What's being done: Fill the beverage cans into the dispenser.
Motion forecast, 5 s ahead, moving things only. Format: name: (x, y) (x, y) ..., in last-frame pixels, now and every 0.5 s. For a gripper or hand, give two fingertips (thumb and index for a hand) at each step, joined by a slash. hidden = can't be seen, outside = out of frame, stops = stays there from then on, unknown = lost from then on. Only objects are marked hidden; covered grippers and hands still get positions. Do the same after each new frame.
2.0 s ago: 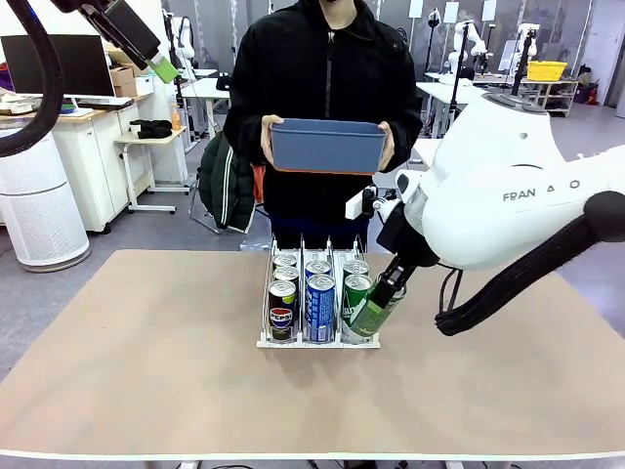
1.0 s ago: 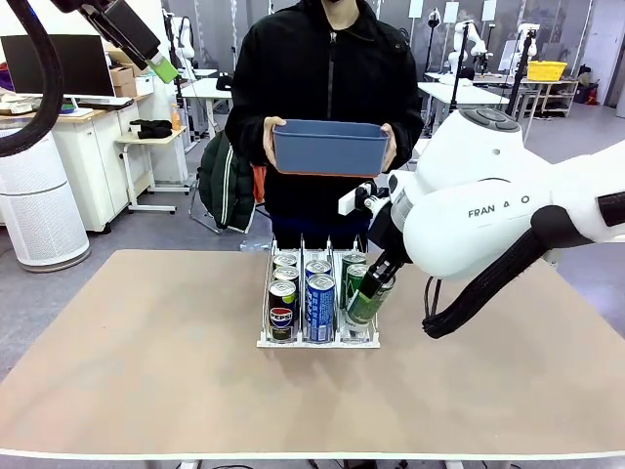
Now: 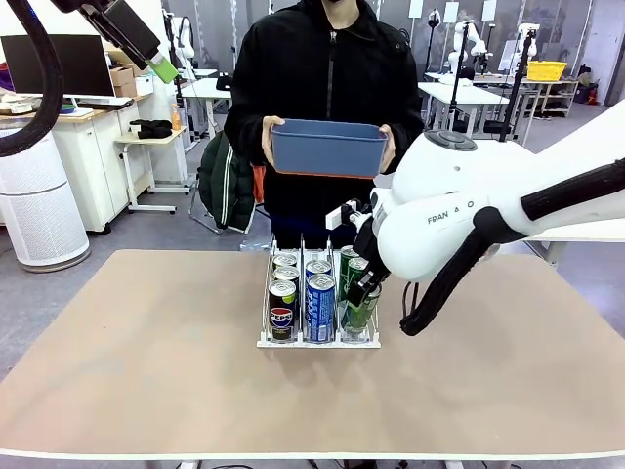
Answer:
robot's right gripper: (370, 290)/(355, 305) (366, 295)/(351, 309) (373, 290)/(349, 310) (371, 272)/(346, 293) (378, 249)/(351, 270) (389, 233)/(360, 255) (388, 233)/(360, 256) (388, 233)/(360, 255) (394, 196)/(363, 214) (407, 139)/(374, 153) (423, 83)/(392, 88)

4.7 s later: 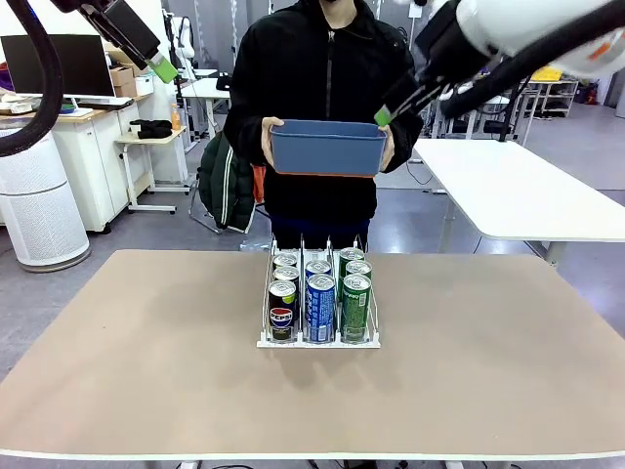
blue soda can: hidden hidden hidden hidden hidden hidden hidden hidden (321, 112) (307, 80) (272, 55)
hand on the left: (283, 122)/(273, 162) (284, 124)/(274, 163) (285, 125)/(274, 164) (284, 124)/(274, 164) (284, 124)/(274, 163) (287, 125)/(281, 158) (297, 131)/(299, 145) (303, 135)/(313, 134) (305, 116)/(313, 124) (294, 80)/(300, 91) (264, 64)/(268, 69)
robot's right gripper: (412, 113)/(379, 124) (434, 67)/(403, 70) (440, 46)/(410, 49) (448, 30)/(417, 35) stops

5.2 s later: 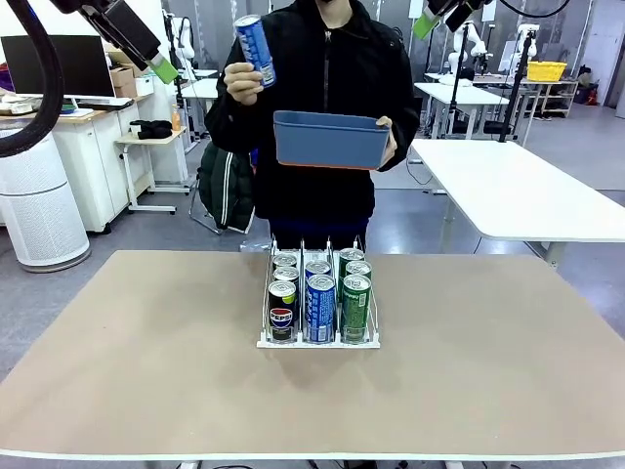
blue soda can: (255, 52) (224, 73) (209, 92) (206, 103) (208, 108) (208, 114) stops
hand on the left: (250, 64)/(254, 67) (239, 77)/(223, 91) (229, 93)/(208, 111) (227, 103)/(204, 123) (229, 108)/(206, 129) (231, 114)/(206, 134) stops
robot's left gripper: (170, 77)/(149, 65) (170, 77)/(149, 65) (170, 77)/(149, 65) (170, 77)/(149, 65) (170, 77)/(149, 65) (170, 77)/(149, 65) (169, 74)/(148, 59) (177, 72)/(157, 55) (182, 95)/(164, 79) (185, 94)/(169, 80) (196, 91)/(180, 78)

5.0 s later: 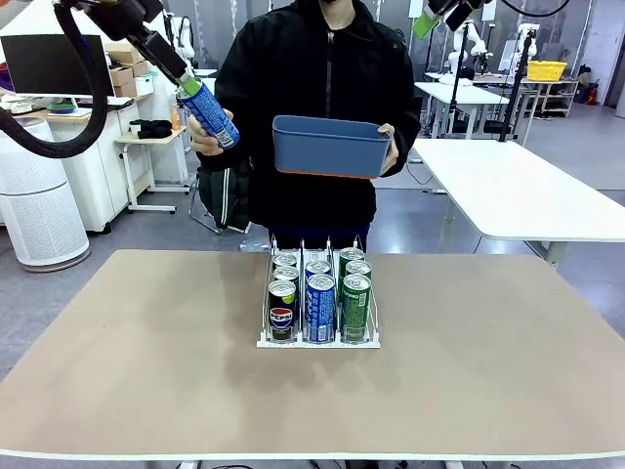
blue soda can: (208, 115) (206, 116) (205, 116) (203, 117) (200, 116) stops
hand on the left: (231, 114)/(206, 134) (229, 116)/(204, 136) (228, 114)/(203, 135) (228, 116)/(201, 136) (225, 115)/(199, 135) (224, 116)/(196, 135) stops
robot's left gripper: (196, 91)/(180, 78) (206, 93)/(191, 81) (206, 99)/(191, 87) (205, 105)/(191, 93) (203, 108)/(188, 96) (201, 108)/(191, 99) stops

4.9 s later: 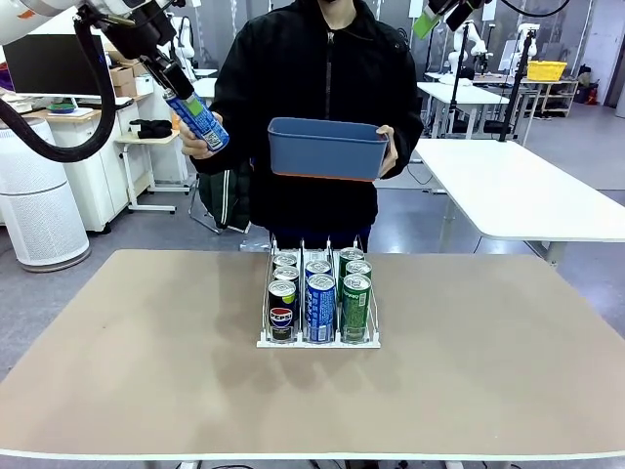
blue soda can: (196, 118) (196, 119) (196, 119) (196, 119) (203, 123) (228, 156) (245, 182) (252, 192) (263, 202) (297, 231) (310, 251)
blue plastic bin: (326, 149) (328, 147) (329, 145) (332, 143) (337, 143) (339, 144) stops
hand on the left: (222, 118)/(194, 138) (222, 113)/(185, 140) (223, 108)/(175, 141) (229, 108)/(201, 154) (265, 117)/(276, 167) (283, 118)/(283, 162) (284, 121)/(284, 164) (282, 123)/(283, 166) (281, 123)/(282, 166) (284, 122)/(285, 165) outside
hand on the right: (377, 131)/(379, 175) (377, 130)/(380, 173) (378, 128)/(381, 171) (379, 126)/(383, 169) (384, 125)/(388, 168) (386, 128)/(390, 170) (386, 129)/(390, 171) (384, 129)/(389, 171) (383, 128)/(388, 171) (385, 128)/(391, 169) (387, 128)/(393, 169)
robot's left gripper: (199, 110)/(188, 103) (199, 111)/(189, 103) (199, 112)/(189, 104) (199, 112)/(189, 104) (200, 115)/(190, 108) (231, 139)/(215, 129) (261, 188)/(247, 176) (260, 186)/(245, 174) (268, 195)/(252, 184) (306, 221)/(291, 207) (312, 245)/(311, 243)

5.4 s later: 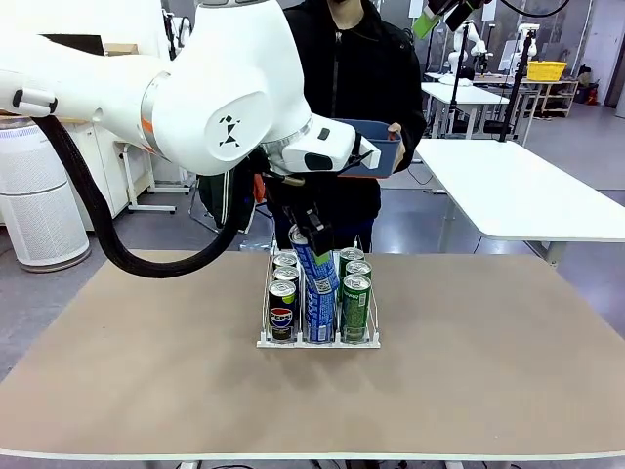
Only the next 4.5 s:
blue soda can: (314, 258) (316, 263) (318, 279) (322, 302) (322, 312) (319, 314) (316, 316) (312, 309) (315, 302) (316, 299)
blue soda can: (319, 308) (319, 308) (319, 308) (319, 308) (319, 308) (319, 308) (319, 308) (322, 303) (324, 296) (323, 290)
robot's left gripper: (323, 259)/(309, 238) (322, 261)/(307, 241) (336, 281)/(318, 260) (337, 307)/(320, 285) (331, 313)/(314, 291) (329, 313)/(312, 291) (327, 318)/(310, 296) (320, 309)/(303, 288) (325, 307)/(308, 286) (329, 299)/(311, 281)

